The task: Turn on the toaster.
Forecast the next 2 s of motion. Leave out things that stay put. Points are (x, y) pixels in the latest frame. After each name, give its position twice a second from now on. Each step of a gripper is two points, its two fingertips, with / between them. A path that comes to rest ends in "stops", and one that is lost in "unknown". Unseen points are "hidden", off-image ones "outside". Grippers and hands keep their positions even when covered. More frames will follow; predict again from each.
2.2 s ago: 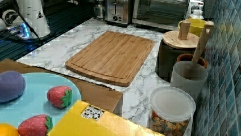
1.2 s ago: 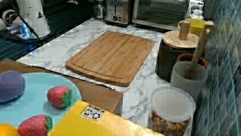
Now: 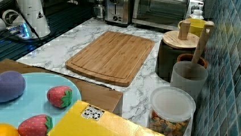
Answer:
toaster lever: (115, 3) (115, 5) (115, 7) (115, 9) (115, 13)
robot gripper: outside outside (113, 6)/(116, 6) (113, 8)/(116, 8) (113, 11)/(116, 12)

